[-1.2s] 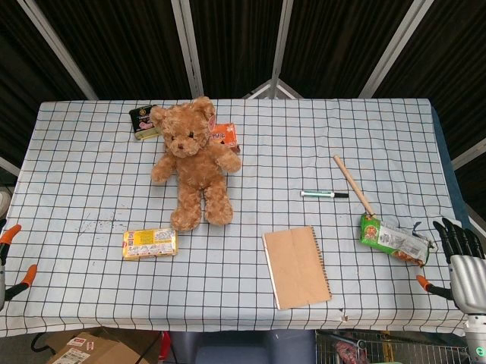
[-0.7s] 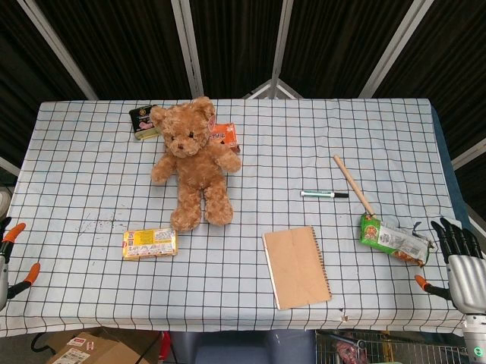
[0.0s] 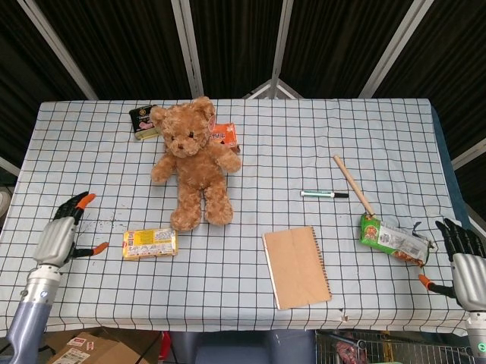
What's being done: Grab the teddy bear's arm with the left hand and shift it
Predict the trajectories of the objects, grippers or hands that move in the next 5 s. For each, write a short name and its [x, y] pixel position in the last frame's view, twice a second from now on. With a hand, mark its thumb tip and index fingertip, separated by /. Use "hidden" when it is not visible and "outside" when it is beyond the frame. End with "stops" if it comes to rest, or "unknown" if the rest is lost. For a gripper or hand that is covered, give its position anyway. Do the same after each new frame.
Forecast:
brown teddy bear: [195, 162] [197, 162] [202, 161] [206, 160] [204, 161] [204, 161] [198, 162] stops
left robot hand: [107, 243]/[95, 195] [162, 216]/[152, 177] [174, 202]/[166, 168] [166, 187]/[155, 155] [162, 167]/[147, 142] [170, 166]/[160, 148] [163, 166]/[160, 155] [155, 167]/[155, 158] [155, 169]/[155, 160] [158, 167]/[158, 159] [163, 167]/[158, 152]

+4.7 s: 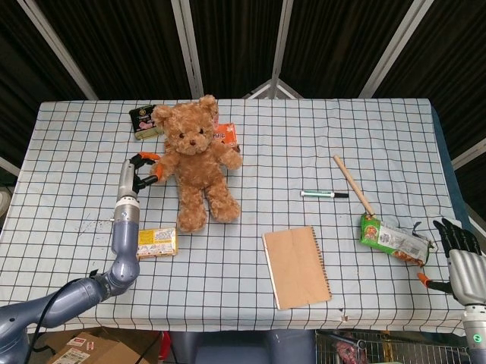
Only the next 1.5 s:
left robot hand: [159, 166]/[159, 157] [166, 167]/[156, 149] [132, 192]/[123, 169] [79, 236]/[67, 205]

